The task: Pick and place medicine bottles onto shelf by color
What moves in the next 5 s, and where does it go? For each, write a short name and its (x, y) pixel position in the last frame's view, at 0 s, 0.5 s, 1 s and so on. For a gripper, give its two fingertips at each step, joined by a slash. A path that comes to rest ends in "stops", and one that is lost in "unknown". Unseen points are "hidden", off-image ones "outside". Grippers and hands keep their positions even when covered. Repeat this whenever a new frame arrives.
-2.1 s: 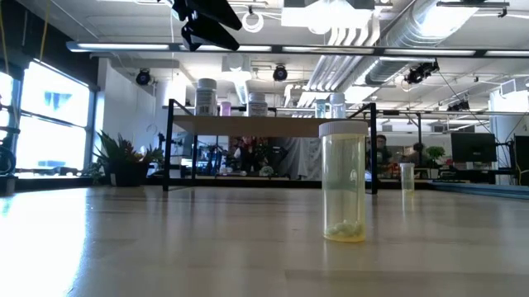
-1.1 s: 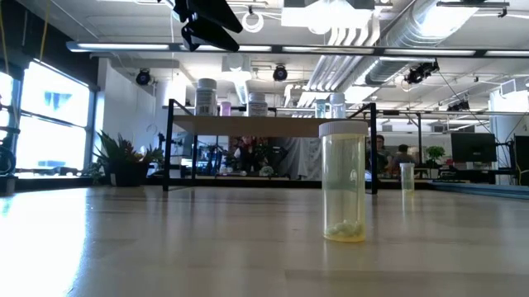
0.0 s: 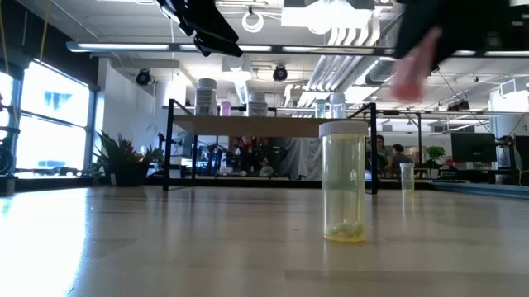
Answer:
pink pill vial: (414, 66) (310, 57) (304, 59) (298, 62) (294, 70) (296, 89) (297, 104) stops
robot's left gripper: (242, 55)/(239, 44) (240, 62)/(238, 53) (241, 62)/(240, 53) (257, 41)/(260, 32) (250, 56)/(255, 49) (249, 57)/(254, 50) (249, 57)/(254, 50) (250, 57)/(254, 49) (243, 66)/(249, 54) (247, 50)/(246, 33) (244, 44)/(234, 19)
robot's right gripper: (406, 62)/(417, 75) (304, 54)/(311, 63) (286, 56)/(290, 63) (287, 41)/(290, 45) (290, 68)/(292, 70) (294, 97)/(296, 99) (294, 107)/(296, 109) (294, 108)/(297, 110) (290, 90)/(295, 94) (289, 52)/(295, 59) (298, 11)/(306, 19)

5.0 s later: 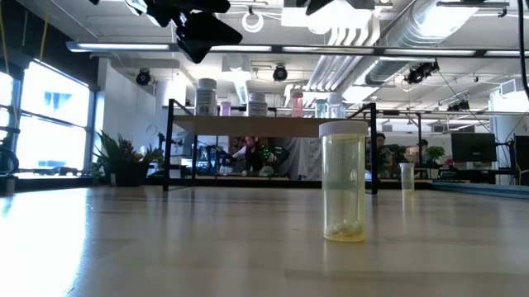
yellow pill vial with white cap: (344, 181) (344, 181) (344, 181) (344, 181) (344, 181) (345, 181) (345, 179) (345, 173) (345, 154) (340, 80) (307, 86)
robot's left gripper: (244, 44)/(234, 19) (250, 33)/(231, 6) (290, 68)/(272, 42) (343, 114)/(335, 94) (349, 148)/(345, 140) (354, 141)/(353, 134) (360, 168)/(363, 167) (361, 169)/(362, 166) (366, 144)/(368, 138) (345, 75)/(349, 67) (290, 56)/(295, 52)
robot's right gripper: (298, 11)/(306, 19) outside/(312, 1) outside/(313, 1) outside/(313, 1) outside/(314, 2) outside/(315, 2) outside/(315, 2) outside/(315, 2) outside outside outside

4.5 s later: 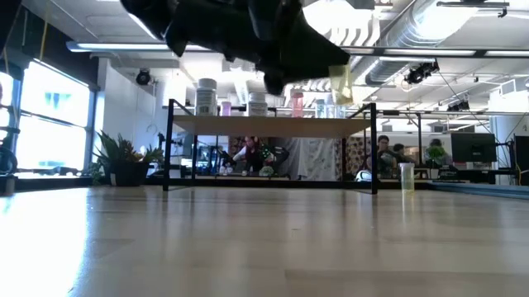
yellow pill vial with white cap: (340, 80) (307, 86) (274, 91) (254, 98) (252, 104) stops
robot's left gripper: (345, 75)/(349, 67) (290, 56)/(295, 52) (258, 78)/(266, 77) (252, 93)/(259, 92) (252, 94)/(259, 94) (250, 96)/(260, 95) (249, 95)/(262, 94) (254, 74)/(267, 74) (263, 45)/(272, 39) (240, 63)/(248, 56) (233, 59)/(240, 51)
robot's right gripper: outside outside outside outside outside outside outside outside outside (389, 40)/(402, 41) (399, 91)/(414, 93)

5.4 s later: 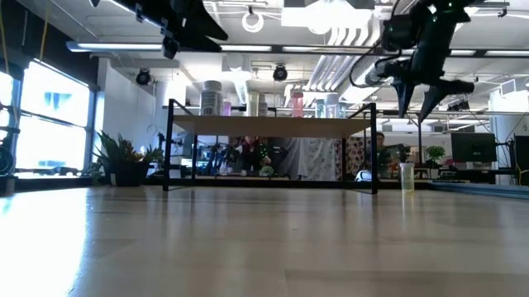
yellow pill vial with white cap: (407, 177) (407, 177) (407, 177) (408, 177) (410, 177) (413, 171) (406, 136) (390, 82) (358, 56) (331, 68) (305, 83)
robot's left gripper: (223, 49)/(229, 40) (220, 39)/(225, 29) (220, 39)/(225, 29) (220, 39)/(225, 29) (219, 40)/(224, 30) (219, 40)/(224, 30) (218, 43)/(223, 34) (218, 43)/(223, 34) (215, 46)/(221, 38) (210, 54)/(217, 47) (209, 56)/(215, 50)
robot's right gripper: (403, 119)/(419, 122) (410, 145)/(428, 150) (403, 155)/(421, 161) (398, 162)/(416, 166) (400, 169)/(418, 172) (405, 170)/(416, 172) (403, 138)/(414, 138) (386, 82)/(395, 83) (359, 46)/(366, 49) (328, 64)/(334, 66) (300, 79)/(306, 81)

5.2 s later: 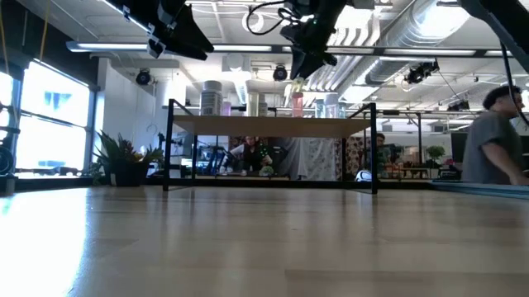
yellow pill vial with white cap: (296, 88) (296, 94) (297, 87) (300, 100) (304, 109) stops
robot's left gripper: (208, 57)/(214, 52) (208, 58)/(214, 52) (208, 58)/(214, 52) (208, 58)/(214, 52) (208, 58)/(214, 52) (208, 58)/(214, 52) (208, 58)/(214, 52) (205, 44)/(211, 36) (184, 32)/(184, 20) (150, 58)/(143, 44) (136, 90)/(124, 76)
robot's right gripper: (293, 80)/(298, 83) (293, 88)/(298, 91) (291, 74)/(296, 77) (295, 94)/(300, 97) (299, 101)/(304, 104) (299, 106)/(304, 108) (296, 105)/(302, 108) (298, 97)/(305, 100) (299, 39)/(306, 45) outside outside

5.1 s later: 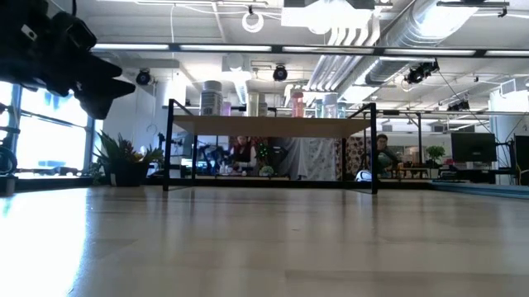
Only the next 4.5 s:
robot's right gripper: outside outside (414, 21)/(414, 33) (420, 36)/(413, 51) (428, 55)/(419, 69) (429, 64)/(419, 77) stops

